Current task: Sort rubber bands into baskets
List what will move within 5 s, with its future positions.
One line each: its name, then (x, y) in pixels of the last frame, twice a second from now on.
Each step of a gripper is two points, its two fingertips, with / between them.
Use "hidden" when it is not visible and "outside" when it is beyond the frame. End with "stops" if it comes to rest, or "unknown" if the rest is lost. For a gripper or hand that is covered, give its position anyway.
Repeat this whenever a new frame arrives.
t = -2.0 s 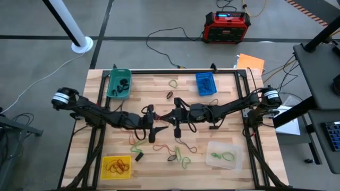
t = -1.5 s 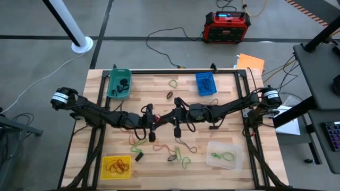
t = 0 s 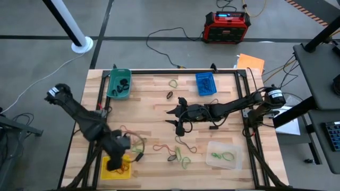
thin gray rubber band: (186, 145) (186, 145) (186, 145) (186, 145) (186, 145) (186, 145) (186, 145) (186, 145) (186, 145) (186, 145) (182, 133)
robot's left gripper: (123, 156)/(123, 156) (113, 173)/(113, 173) (108, 167)/(109, 168) (124, 158)/(125, 162) (136, 140)/(136, 143) (142, 134)/(141, 137) (150, 125)/(150, 129) (150, 122)/(150, 125) (150, 116)/(150, 119) stops
robot's right gripper: (166, 120)/(166, 113) (166, 120)/(167, 113) (166, 120)/(167, 113) (173, 124)/(174, 118) (187, 137)/(188, 130) (195, 130)/(197, 124) (202, 141)/(204, 134) (185, 147)/(186, 141) (184, 147)/(185, 141) (187, 145)/(187, 144) (182, 137)/(182, 137)

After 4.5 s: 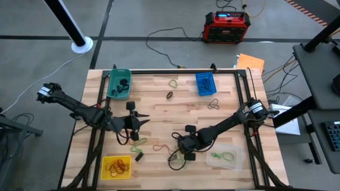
thin gray rubber band: (186, 145) (182, 133) hidden hidden hidden hidden hidden (206, 84) stops
robot's left gripper: (149, 116)/(150, 119) (149, 116)/(150, 119) (150, 116)/(150, 119) (150, 115)/(150, 118) (150, 114)/(151, 117) (151, 113)/(151, 116) (151, 122)/(151, 125) (140, 133)/(140, 136) (141, 136)/(141, 141) (142, 138)/(142, 143) (145, 137)/(145, 137)
robot's right gripper: (187, 145)/(187, 144) (182, 137)/(182, 137) (186, 94)/(186, 94) (204, 76)/(204, 76) (206, 80)/(206, 79) (204, 79)/(207, 77) (195, 89)/(198, 86) (190, 111)/(191, 106) (190, 120)/(191, 115) (189, 122)/(190, 117) (185, 123)/(186, 119)

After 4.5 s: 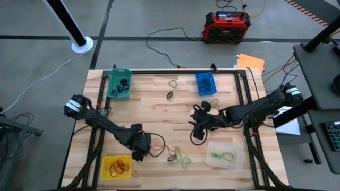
green rubber band: hidden hidden (157, 129) (158, 133) (158, 137) (159, 136) (162, 137) (171, 137) (186, 138) (195, 140) hidden
robot's left gripper: (142, 138)/(142, 143) (145, 137)/(145, 137) (157, 129)/(157, 129) (160, 137)/(160, 137) (159, 138)/(159, 138) (160, 138)/(160, 138) (161, 139)/(161, 139) (161, 135)/(161, 138) (161, 132)/(161, 137) stops
robot's right gripper: (189, 122)/(190, 117) (185, 123)/(186, 119) (173, 129)/(174, 124) (171, 135)/(171, 130) (167, 137)/(166, 130) (165, 138)/(164, 130) (163, 137)/(163, 134) (165, 136)/(165, 136) (185, 134)/(185, 134) (202, 142)/(202, 142) (223, 150)/(223, 150)

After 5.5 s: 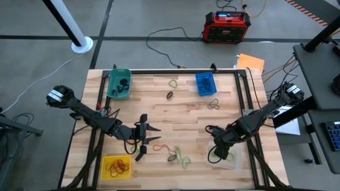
robot's left gripper: (161, 131)/(161, 137) (157, 141)/(156, 146) (153, 140)/(152, 145) (141, 151)/(141, 155) (141, 152)/(142, 157) (141, 152)/(141, 157) (142, 154)/(143, 158) (143, 156)/(143, 157) (142, 140)/(142, 140) (130, 95)/(130, 95) (120, 78)/(120, 78)
robot's right gripper: (220, 149)/(222, 146) (203, 138)/(204, 133) (189, 131)/(189, 125) (184, 131)/(184, 125) (184, 130)/(185, 124) (184, 130)/(185, 125) (184, 130)/(185, 125) (185, 130)/(185, 125) (185, 130)/(185, 125) (184, 130)/(185, 124) (183, 125)/(184, 120)

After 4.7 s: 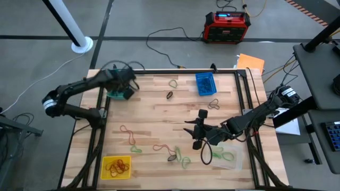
robot's left gripper: (121, 85)/(121, 85) (119, 77)/(120, 78) (122, 79)/(125, 81) (142, 95)/(143, 98) (147, 107)/(147, 112) (149, 107)/(150, 111) (151, 106)/(151, 111) stops
robot's right gripper: (184, 128)/(185, 122) (183, 123)/(184, 118) (183, 122)/(184, 116) (184, 110)/(187, 105) (202, 104)/(205, 101) (210, 103)/(213, 101) (209, 104)/(212, 102) (209, 106)/(212, 104) (211, 108)/(212, 107) (209, 107)/(209, 107) (197, 95)/(197, 95)

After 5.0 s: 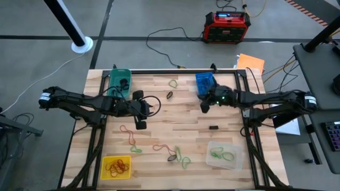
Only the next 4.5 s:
robot's left gripper: (153, 107)/(153, 111) (154, 107)/(155, 111) (155, 107)/(156, 112) (154, 116)/(154, 120) (139, 124)/(139, 129) (130, 131)/(130, 135) (128, 129)/(128, 133) (128, 132)/(128, 133) (130, 131)/(130, 131) (131, 133)/(131, 133)
robot's right gripper: (198, 96)/(198, 96) (203, 80)/(203, 80) (203, 80)/(204, 79) (191, 95)/(192, 93) (188, 111)/(189, 109) stops

